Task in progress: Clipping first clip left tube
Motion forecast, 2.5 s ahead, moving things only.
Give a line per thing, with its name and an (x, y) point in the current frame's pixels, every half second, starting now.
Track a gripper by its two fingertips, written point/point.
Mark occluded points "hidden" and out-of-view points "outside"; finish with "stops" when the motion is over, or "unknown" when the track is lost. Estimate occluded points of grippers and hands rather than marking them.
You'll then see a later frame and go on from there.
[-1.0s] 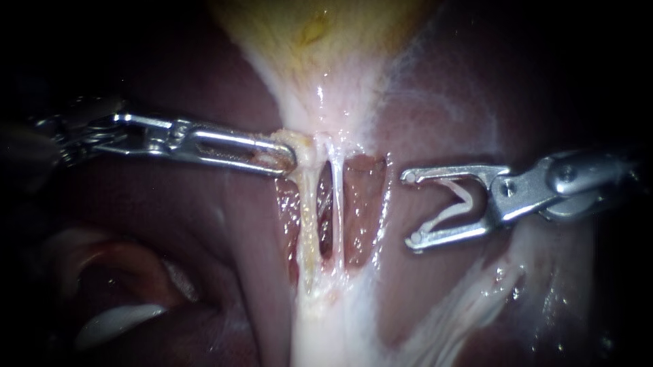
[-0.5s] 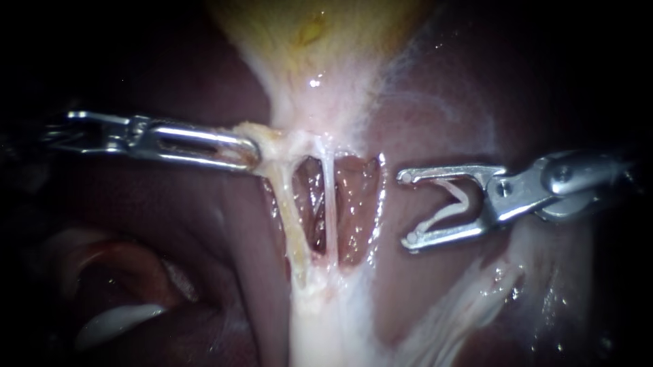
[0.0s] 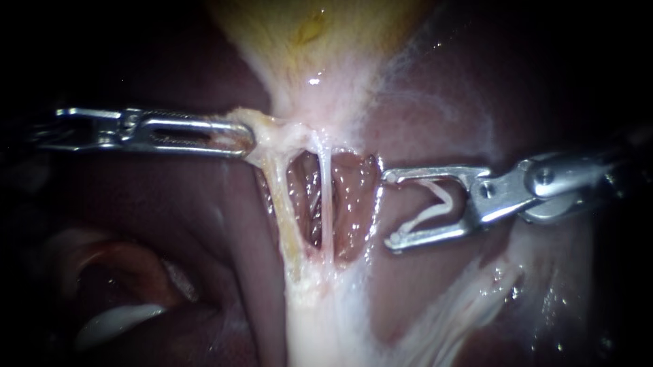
white surgical clip: (426, 207) (364, 224) (328, 236) (313, 248) (298, 261) (290, 268)
left gripper: (254, 142)/(250, 134) (256, 151)/(252, 143) (259, 157)/(255, 149) stops
right gripper: (385, 176)/(389, 244) (330, 193)/(326, 255) (299, 209)/(293, 266) (281, 225)/(278, 277) (264, 242)/(263, 287) (253, 252)/(254, 294)

